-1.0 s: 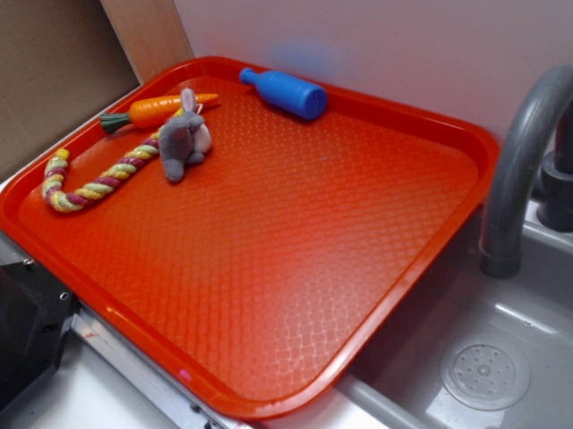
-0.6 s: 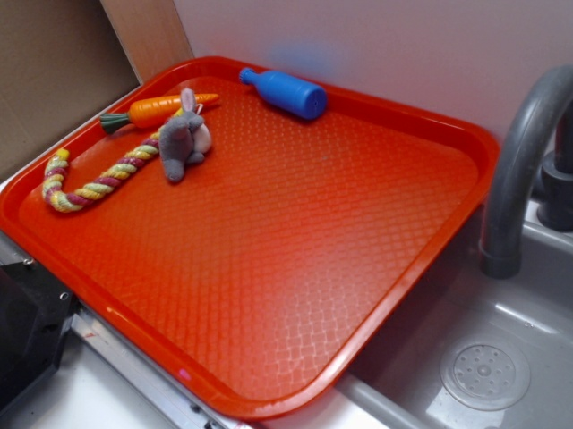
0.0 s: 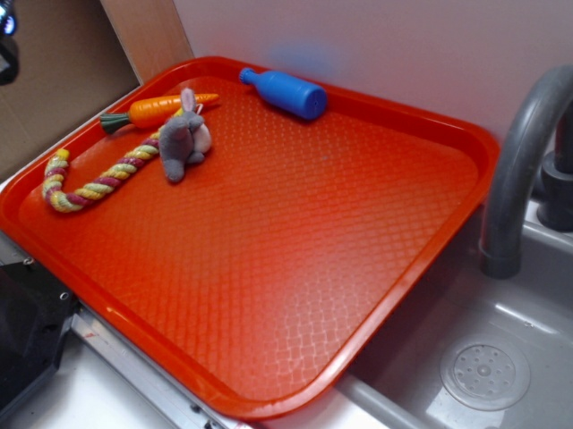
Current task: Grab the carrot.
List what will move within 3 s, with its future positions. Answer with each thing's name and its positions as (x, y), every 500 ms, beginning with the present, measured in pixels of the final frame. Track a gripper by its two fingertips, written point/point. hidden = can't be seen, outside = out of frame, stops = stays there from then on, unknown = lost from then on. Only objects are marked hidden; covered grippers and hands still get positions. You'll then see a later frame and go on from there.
orange toy carrot: (154, 111) (154, 111) (154, 111) (154, 110) (156, 108) (125, 103) (91, 60)
robot's right gripper: (8, 24)/(17, 58) (70, 49)/(83, 84) (123, 63)/(131, 101) (148, 89)/(153, 125) (159, 95)/(161, 124) (128, 87)/(136, 113) (62, 17)/(91, 44)

